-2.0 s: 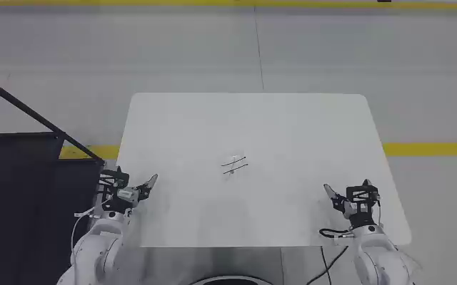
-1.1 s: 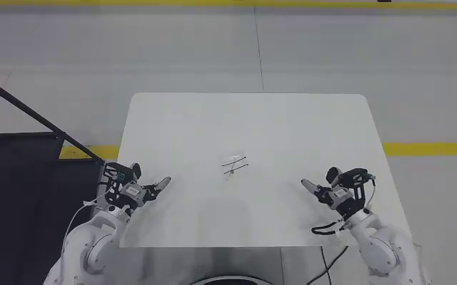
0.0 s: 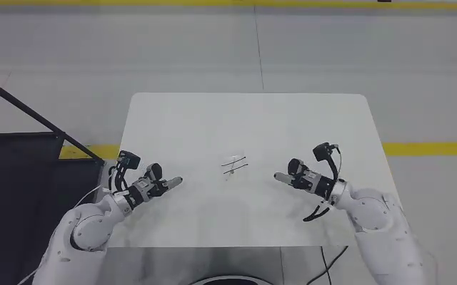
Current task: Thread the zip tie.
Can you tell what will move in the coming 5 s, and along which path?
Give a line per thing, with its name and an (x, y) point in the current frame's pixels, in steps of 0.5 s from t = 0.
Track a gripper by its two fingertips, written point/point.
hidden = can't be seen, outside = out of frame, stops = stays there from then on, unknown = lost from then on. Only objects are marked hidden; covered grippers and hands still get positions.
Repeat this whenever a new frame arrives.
black zip tie: (236, 169) (236, 169) (236, 169) (236, 169) (236, 169) (236, 169) (236, 171) (238, 177) (235, 202) (229, 209) (221, 211)
robot's left gripper: (158, 167)/(182, 180) (169, 170)/(184, 178) (170, 169)/(185, 178) (170, 169)/(185, 178) (170, 169)/(185, 178) (170, 169)/(185, 178) (170, 169)/(185, 178) (183, 177)/(195, 197) (195, 186)/(203, 214) (205, 188)/(209, 218) (219, 198)/(221, 214)
robot's right gripper: (275, 177)/(290, 164) (262, 167)/(270, 163) (250, 163)/(260, 162) (246, 162)/(253, 162) (245, 162)/(249, 162) (245, 163)/(247, 163) (248, 159)/(248, 159) (249, 170)/(249, 170) (245, 193)/(245, 192) (238, 201)/(238, 201) (229, 201)/(229, 201)

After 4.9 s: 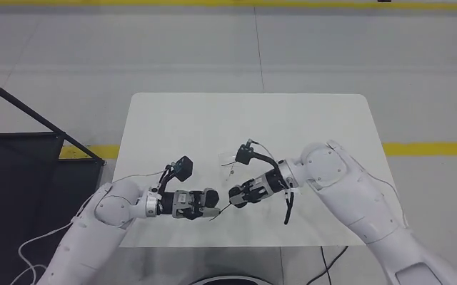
black zip tie: (221, 211) (219, 210) (218, 211) (216, 199) (213, 186) (211, 177) (215, 176) (217, 175) stops
robot's left gripper: (218, 196)/(220, 216) (222, 201)/(223, 216) (224, 206)/(224, 213) (225, 209)/(225, 210) (217, 186)/(217, 186) (215, 170)/(216, 170) (218, 167)/(218, 167) (221, 167)/(221, 167) (219, 165)/(219, 165) (218, 164)/(218, 164) (207, 154)/(213, 174)
robot's right gripper: (229, 202)/(230, 202) (227, 200)/(227, 200) (225, 202)/(226, 202) (225, 202)/(225, 202) (231, 199)/(236, 180) (231, 209)/(234, 181) (221, 210)/(224, 185) (211, 193)/(214, 184) (212, 187)/(213, 186) stops

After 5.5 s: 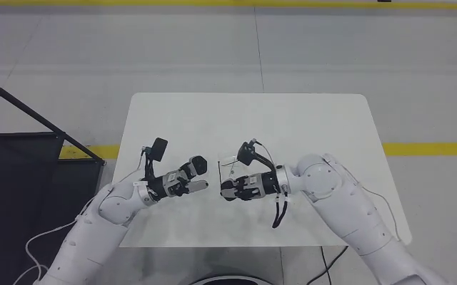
black zip tie: (220, 177) (220, 177) (221, 177) (221, 178) (220, 178) (212, 177) (204, 176) (202, 176) (202, 176) (202, 173) (203, 169)
robot's left gripper: (204, 160)/(205, 186) (221, 166)/(223, 178) (221, 167)/(223, 175) (223, 169)/(223, 171) (223, 171)/(223, 171) (209, 163)/(209, 163) (204, 168)/(204, 169) stops
robot's right gripper: (220, 193)/(220, 193) (221, 197)/(221, 196) (221, 194)/(221, 193) (221, 194)/(221, 194) (222, 193)/(222, 193) (231, 190)/(239, 173) (236, 164)/(253, 158) (238, 158)/(252, 155) (239, 156)/(249, 154) (242, 154)/(243, 154) (246, 147)/(246, 147)

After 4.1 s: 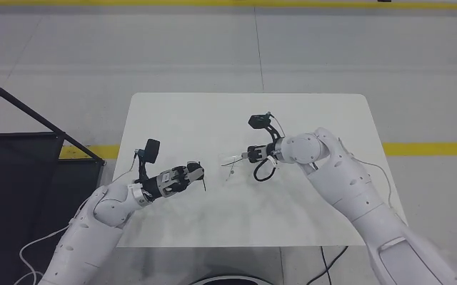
black zip tie: (202, 176) (202, 172) (203, 168) (205, 166) (212, 167) (218, 167) (228, 169) (228, 169) (222, 166) stops
black zip tie: (233, 162) (238, 160) (242, 159) (245, 160) (247, 165) (249, 170) (245, 167) (246, 167) (245, 168) (245, 168) (242, 163)
robot's left gripper: (204, 168)/(204, 169) (204, 168)/(204, 169) (205, 168)/(205, 168) (208, 159)/(208, 160) (213, 165)/(213, 165) (219, 163)/(219, 163) (229, 165)/(229, 165) (229, 165)/(230, 165) (222, 160)/(222, 160) stops
robot's right gripper: (240, 156)/(248, 154) (242, 153)/(243, 153) (248, 148)/(248, 148) (261, 160)/(261, 160) (269, 169)/(269, 169) (264, 166)/(264, 166) (261, 163)/(261, 163) (261, 163)/(261, 163) (262, 163)/(262, 163) (261, 166)/(261, 166) (256, 161)/(256, 161)

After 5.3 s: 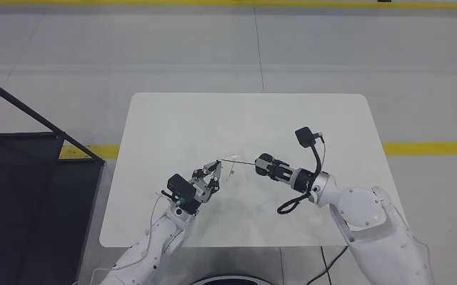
black zip tie: (239, 162) (237, 163) (236, 163) (235, 162) (234, 161) (232, 161) (229, 162) (226, 162) (222, 161) (227, 166) (233, 167)
robot's right gripper: (255, 160)/(255, 160) (252, 162)/(252, 162) (251, 160)/(251, 160) (250, 160)/(250, 160) (249, 158)/(249, 158) (247, 159)/(247, 159) (244, 160)/(244, 160) (240, 160)/(240, 160) (238, 159)/(238, 159) (244, 163)/(244, 163) (250, 166)/(250, 166)

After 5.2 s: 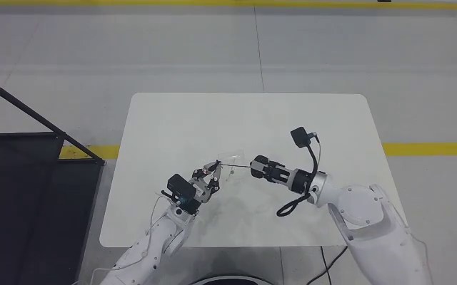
robot's right gripper: (250, 163)/(250, 163) (252, 160)/(252, 160) (251, 160)/(252, 160) (249, 161)/(249, 161) (248, 159)/(248, 159) (245, 156)/(245, 156) (241, 161)/(241, 161) (244, 162)/(244, 162) (251, 164)/(251, 164) (251, 160)/(252, 160) (252, 159)/(252, 160)

